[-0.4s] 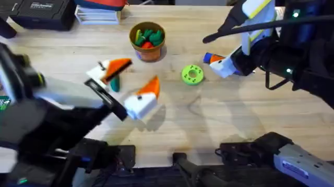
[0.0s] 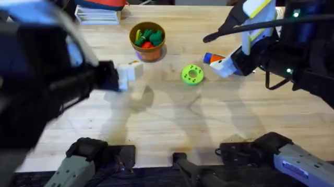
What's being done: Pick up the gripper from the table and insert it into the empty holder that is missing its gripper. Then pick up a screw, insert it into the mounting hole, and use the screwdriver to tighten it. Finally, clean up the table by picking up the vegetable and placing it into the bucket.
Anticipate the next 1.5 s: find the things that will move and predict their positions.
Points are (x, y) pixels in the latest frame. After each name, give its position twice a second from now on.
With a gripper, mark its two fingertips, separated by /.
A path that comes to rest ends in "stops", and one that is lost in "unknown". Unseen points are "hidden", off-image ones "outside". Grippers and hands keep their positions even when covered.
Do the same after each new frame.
green toy cucumber: hidden (114, 81) (114, 81) (110, 69)
left gripper: (113, 59)/(139, 62) (106, 70)/(133, 71) (105, 78)/(127, 79) (103, 68)/(118, 69)

